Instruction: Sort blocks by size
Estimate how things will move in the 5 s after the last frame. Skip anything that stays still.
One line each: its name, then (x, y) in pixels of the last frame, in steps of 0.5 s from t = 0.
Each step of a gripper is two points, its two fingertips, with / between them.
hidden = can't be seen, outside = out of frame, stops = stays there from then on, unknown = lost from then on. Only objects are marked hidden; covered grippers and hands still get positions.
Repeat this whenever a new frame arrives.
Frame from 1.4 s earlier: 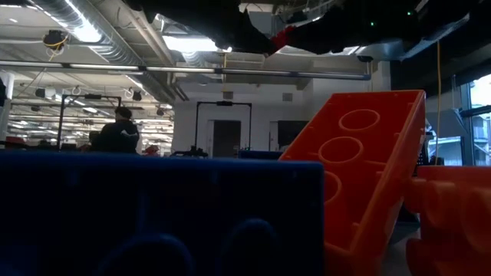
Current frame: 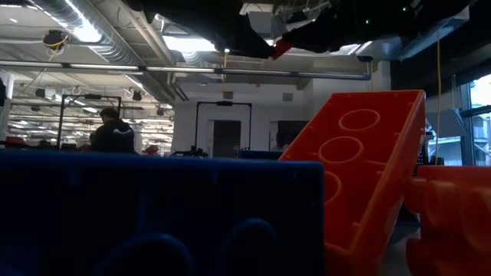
robot's left gripper: (268, 54)/(273, 52) (252, 67)/(256, 66) (251, 70)/(255, 69) (251, 69)/(257, 68) (252, 69)/(257, 67) (252, 69)/(257, 67) (247, 75)/(253, 74) (228, 109)/(235, 110) (225, 118)/(230, 118) (218, 118)/(221, 117) (218, 117)/(221, 116)
robot's right gripper: (282, 39)/(282, 42) (311, 66)/(315, 64) (337, 102)/(344, 101) (343, 131)/(350, 130) (341, 139)/(349, 137) (341, 140)/(354, 137) (332, 129)/(347, 127) (297, 104)/(304, 110) (272, 126)/(279, 127) (264, 152)/(271, 149) (269, 173)/(274, 169)

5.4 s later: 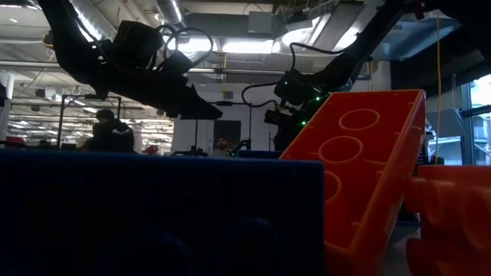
small red block: hidden hidden (275, 150) (302, 127) hidden hidden hidden hidden hidden hidden hidden
robot's left gripper: (218, 117)/(222, 116) (217, 119)/(221, 118) (217, 120)/(220, 119) (217, 120)/(221, 119) (217, 120)/(221, 119) (218, 120)/(221, 118) (217, 122)/(223, 121) (201, 126)/(211, 127) (203, 145)/(213, 145) (205, 165)/(215, 167) (205, 168)/(215, 170)
robot's right gripper: (267, 169)/(270, 168) (265, 172)/(267, 171) (274, 153)/(276, 152) (308, 122)/(310, 121) (340, 118)/(343, 116) (344, 136)/(348, 134) (337, 125)/(346, 123) (328, 116)/(334, 117) (325, 96)/(323, 102) stops

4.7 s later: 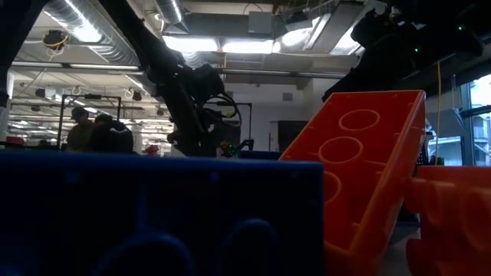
small blue block: hidden hidden hidden hidden hidden hidden (232, 132) (264, 82) (286, 41) (291, 26) (290, 26)
robot's left gripper: (203, 165)/(214, 168) (206, 168)/(216, 169) (206, 168)/(214, 170) (206, 168)/(214, 170) (206, 168)/(214, 170) (208, 168)/(213, 169) (223, 126)/(228, 126) (254, 85)/(258, 84) (278, 41)/(279, 36) (280, 34)/(281, 28) (280, 33)/(281, 27)
robot's right gripper: (325, 96)/(323, 101) (325, 96)/(323, 101) (325, 96)/(323, 101) (325, 96)/(323, 101) (325, 96)/(323, 101) (325, 96)/(323, 101) (322, 91)/(321, 98) (312, 67)/(312, 76) (311, 34)/(306, 49) (301, 21)/(295, 37) (293, 8)/(288, 25)

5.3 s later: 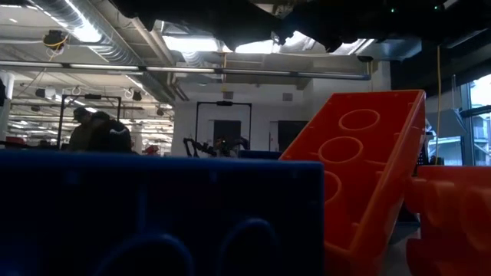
robot's left gripper: (281, 32)/(281, 26) (281, 32)/(282, 25) (258, 74)/(261, 68) (249, 97)/(252, 94) (249, 98)/(252, 95) (248, 99)/(251, 96) (248, 99)/(251, 96) (246, 101)/(250, 98) (230, 135)/(239, 136) (223, 151)/(233, 150) (222, 168)/(231, 169)
robot's right gripper: (292, 12)/(288, 24) (292, 13)/(289, 22) (307, 34)/(309, 39) (346, 87)/(352, 83) (371, 121)/(378, 119) (382, 147)/(389, 145) (377, 147)/(390, 143) (344, 120)/(355, 124) (317, 107)/(324, 112) (307, 101)/(312, 107) (307, 102)/(312, 107)

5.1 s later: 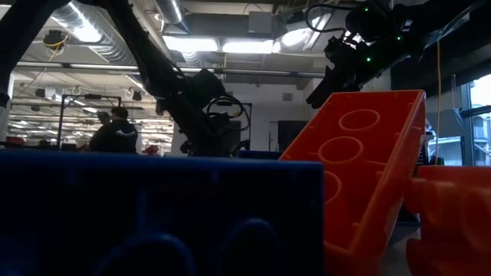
small blue block: hidden hidden hidden hidden (282, 84) (291, 63) (293, 59) (294, 59) (294, 60) hidden hidden
robot's left gripper: (221, 169)/(231, 170) (220, 171)/(229, 172) (224, 170)/(229, 171) (236, 134)/(240, 135) (270, 88)/(273, 85) (280, 68)/(282, 64) (283, 63)/(285, 58) (283, 63)/(285, 58) (279, 71)/(282, 64) (245, 119)/(251, 118) (242, 123)/(247, 123)
robot's right gripper: (307, 102)/(312, 107) (307, 102)/(312, 107) (308, 103)/(313, 108) (308, 104)/(313, 109) (302, 87)/(301, 95) (304, 63)/(297, 73) (294, 51)/(288, 61) (293, 48)/(290, 54) (293, 51)/(290, 57) (310, 92)/(314, 91) (353, 123)/(359, 119)

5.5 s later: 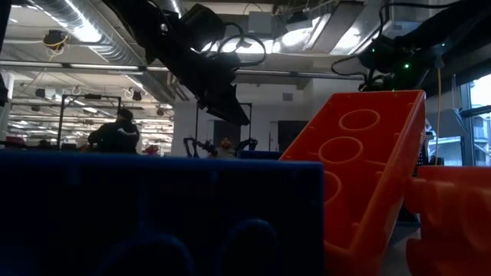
robot's left gripper: (241, 124)/(247, 124) (241, 124)/(247, 124) (241, 124)/(247, 124) (250, 135)/(256, 135) (247, 126)/(253, 127) (245, 147)/(249, 147) (252, 164)/(255, 167) (250, 173)/(253, 175) (251, 174)/(253, 175) (253, 163)/(255, 164) (258, 132)/(259, 132)
robot's right gripper: (372, 139)/(379, 136) (376, 151)/(387, 149) (357, 138)/(369, 138) (319, 116)/(328, 120) (308, 114)/(314, 117) (306, 122)/(311, 124) (306, 123)/(311, 124) (306, 123)/(311, 124) (306, 123)/(311, 124) (306, 123)/(311, 125) (304, 117)/(306, 121)

